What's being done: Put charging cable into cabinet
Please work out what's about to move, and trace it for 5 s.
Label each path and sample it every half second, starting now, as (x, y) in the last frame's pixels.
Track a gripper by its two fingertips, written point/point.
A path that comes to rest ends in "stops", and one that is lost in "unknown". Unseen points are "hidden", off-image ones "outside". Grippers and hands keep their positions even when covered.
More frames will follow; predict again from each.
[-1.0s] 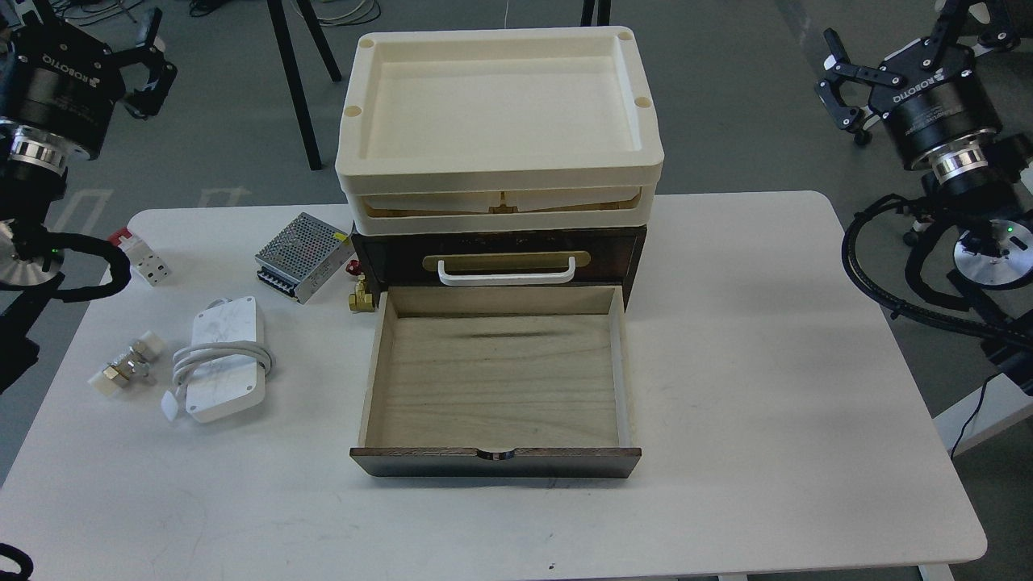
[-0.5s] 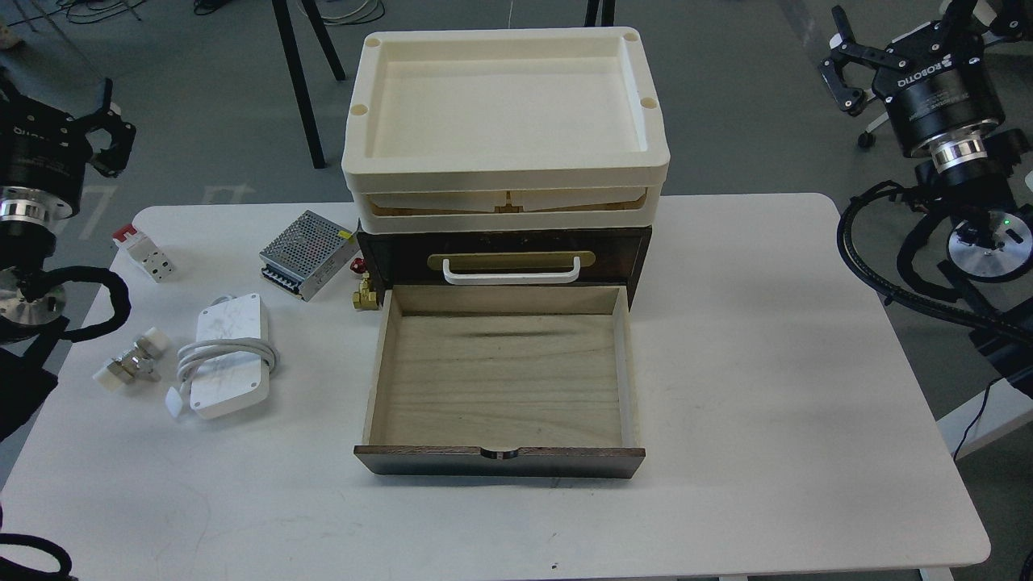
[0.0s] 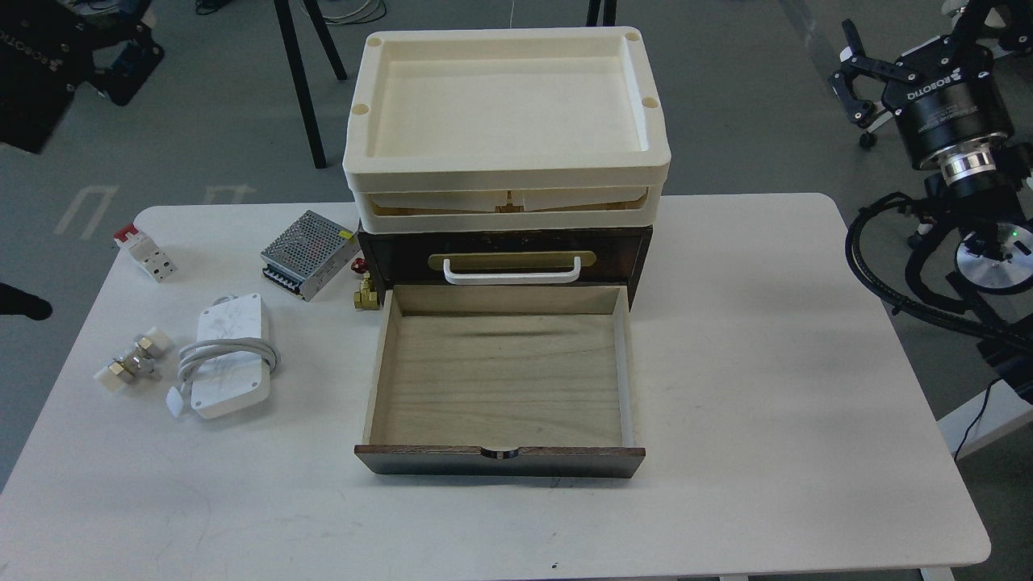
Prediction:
white charger with coiled cable: (226, 358) (226, 358) (231, 356) (241, 352) (251, 352) (255, 335) (263, 327) (382, 335) (421, 349) (429, 352) (455, 358)
robot's left gripper: outside (262, 309)/(215, 287) (224, 370)/(175, 339) (252, 356)/(223, 338) (235, 339)/(235, 339) (225, 307)/(225, 307) (227, 290)/(227, 290) (352, 305)/(352, 305) (400, 323)/(400, 323) (412, 343)/(411, 342) (447, 342)/(445, 341)
robot's right gripper: outside/(857, 19) outside/(869, 46) outside/(871, 48) (968, 10)/(871, 58) (976, 17)/(879, 63) (992, 21)/(894, 65) (1005, 25)/(907, 68) (1019, 28)/(921, 72) (1018, 33)/(920, 76) (1017, 48)/(920, 90) (1021, 56)/(925, 97)

